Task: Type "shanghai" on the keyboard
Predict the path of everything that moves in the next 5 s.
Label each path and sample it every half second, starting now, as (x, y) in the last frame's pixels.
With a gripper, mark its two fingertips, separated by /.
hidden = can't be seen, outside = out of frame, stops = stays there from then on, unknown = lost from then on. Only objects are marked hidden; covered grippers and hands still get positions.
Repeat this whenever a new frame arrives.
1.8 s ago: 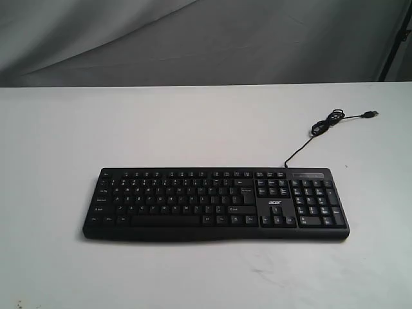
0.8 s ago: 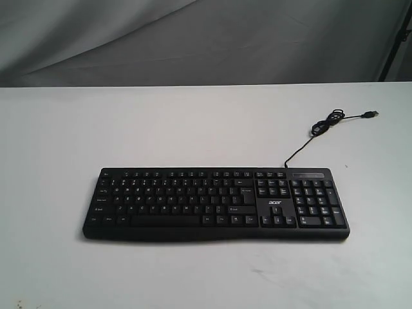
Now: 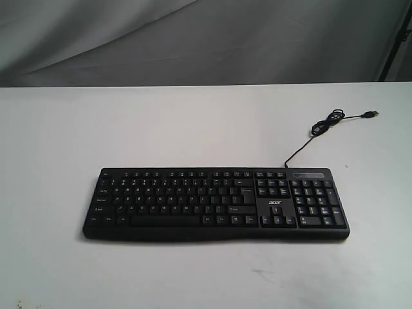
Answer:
robot's right gripper: outside outside (245, 54)/(245, 54) (116, 169)/(116, 169) (118, 193)/(118, 193) (121, 196)/(121, 196) (124, 195)/(124, 195) (173, 170)/(173, 170) (166, 191)/(166, 191) (165, 199)/(165, 199) (147, 180)/(147, 180)

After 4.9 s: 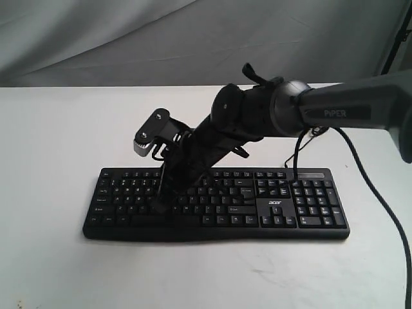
robot's right gripper: (157, 190)/(157, 190) (109, 195)/(109, 195) (108, 195)/(108, 195) (111, 199)/(111, 199) (120, 183)/(120, 183) (178, 198)/(178, 198) (168, 203)/(168, 203) (169, 208)/(169, 208) (153, 191)/(153, 191) (155, 197)/(155, 197) (156, 189)/(156, 189)

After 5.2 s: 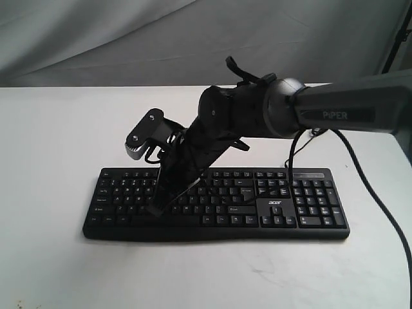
robot's right gripper: (161, 190)/(161, 190) (164, 192)/(164, 192) (167, 193)/(167, 193) (168, 197)/(168, 197) (164, 186)/(164, 186) (107, 194)/(107, 194) (110, 198)/(110, 198) (113, 200)/(113, 200) (112, 199)/(112, 199) (129, 170)/(129, 170) (186, 178)/(186, 178)

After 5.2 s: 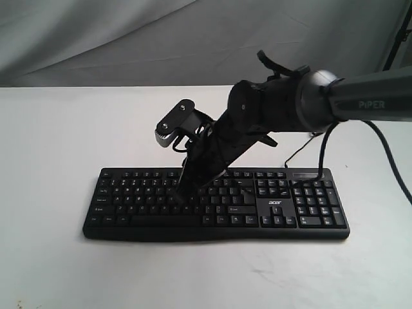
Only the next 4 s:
robot's right gripper: (186, 181)/(186, 181) (187, 186)/(187, 186) (187, 192)/(187, 192) (188, 159)/(188, 159) (247, 42)/(247, 42) outside outside outside outside

